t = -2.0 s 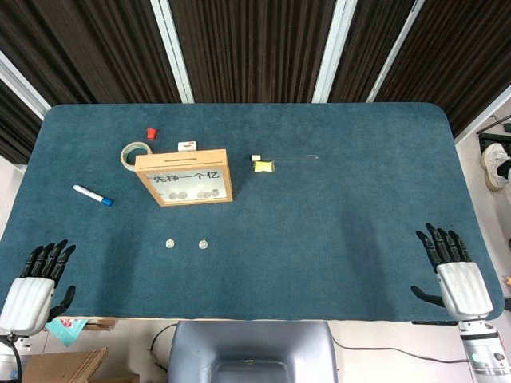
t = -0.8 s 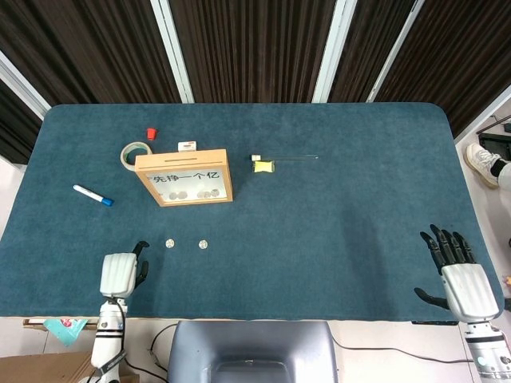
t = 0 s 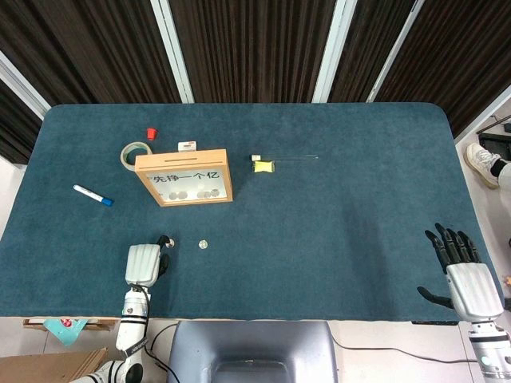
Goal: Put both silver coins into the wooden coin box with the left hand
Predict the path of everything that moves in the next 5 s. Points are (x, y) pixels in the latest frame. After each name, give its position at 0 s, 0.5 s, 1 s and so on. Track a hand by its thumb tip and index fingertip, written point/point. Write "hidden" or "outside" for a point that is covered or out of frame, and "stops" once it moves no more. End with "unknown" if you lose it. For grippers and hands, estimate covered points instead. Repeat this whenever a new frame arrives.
silver coin: (170, 243) (170, 243) (170, 243) (170, 243) (170, 243) (168, 243) (165, 243) (164, 241) (163, 241) (160, 229) (152, 198)
left robot hand: (167, 255)/(169, 242) (168, 251)/(169, 241) (169, 249)/(171, 241) (170, 248)/(172, 240) (170, 246)/(171, 240) (168, 245)/(169, 240) (165, 245)/(166, 240) (164, 243)/(164, 239) (164, 243)/(164, 239) (160, 230)/(160, 226) (151, 199)/(151, 195)

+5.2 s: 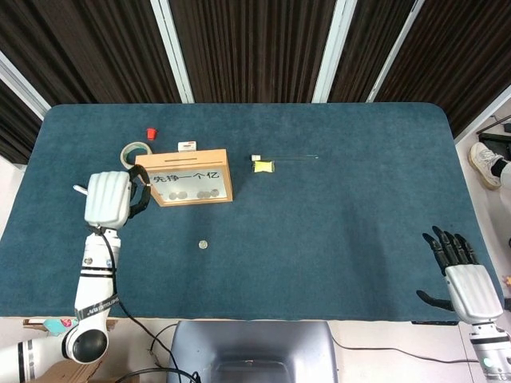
silver coin: (148, 185) (148, 156) (160, 152) (166, 153) (169, 156) (172, 158) (171, 195) hidden (171, 195) stops
left robot hand: (148, 187)/(148, 183) (148, 158)/(148, 153) (160, 153)/(160, 149) (166, 156)/(166, 151) (169, 158)/(169, 154) (172, 160)/(171, 156) (180, 168)/(182, 147) (187, 229)/(192, 210) (191, 257)/(195, 241) (200, 256)/(202, 243) (204, 252)/(204, 242)
right robot hand: (417, 291)/(422, 234) (415, 290)/(422, 231) (418, 288)/(425, 230) (421, 287)/(429, 229) (421, 286)/(429, 229) (422, 286)/(431, 228) (421, 286)/(430, 228) (418, 289)/(425, 231) stops

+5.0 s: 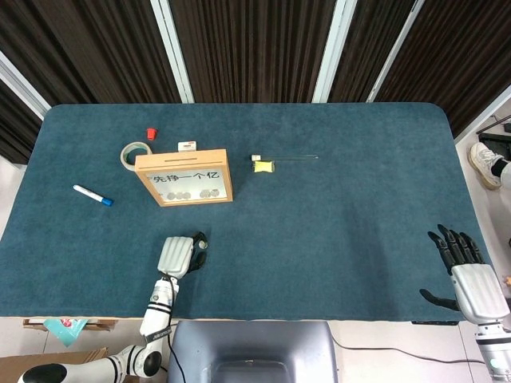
silver coin: (203, 244) (202, 244) (201, 244) (199, 245) (198, 244) (198, 243) (199, 239) (184, 213) (167, 174) (171, 157) (175, 154)
left robot hand: (204, 252)/(204, 242) (202, 249)/(204, 242) (201, 248)/(202, 242) (199, 247)/(199, 242) (199, 246)/(199, 241) (198, 244)/(199, 240) (198, 240)/(199, 236) (183, 215)/(183, 211) (166, 176)/(165, 172) (171, 159)/(169, 155) (175, 157)/(173, 153)

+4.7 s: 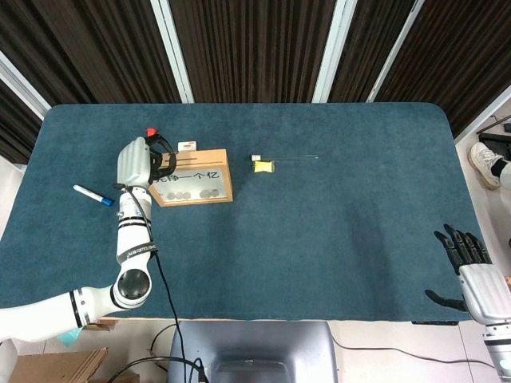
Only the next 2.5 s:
silver coin: (173, 152) (176, 156) (177, 158) (178, 181) (179, 195) (179, 195)
left robot hand: (173, 155)/(172, 151) (176, 158)/(174, 154) (176, 160)/(175, 155) (177, 160)/(176, 150) (153, 188)/(152, 163) (90, 261)/(86, 224)
right robot hand: (425, 290)/(434, 231) (424, 290)/(433, 231) (424, 290)/(433, 231) (424, 289)/(433, 231) (419, 290)/(426, 233) (409, 294)/(411, 237)

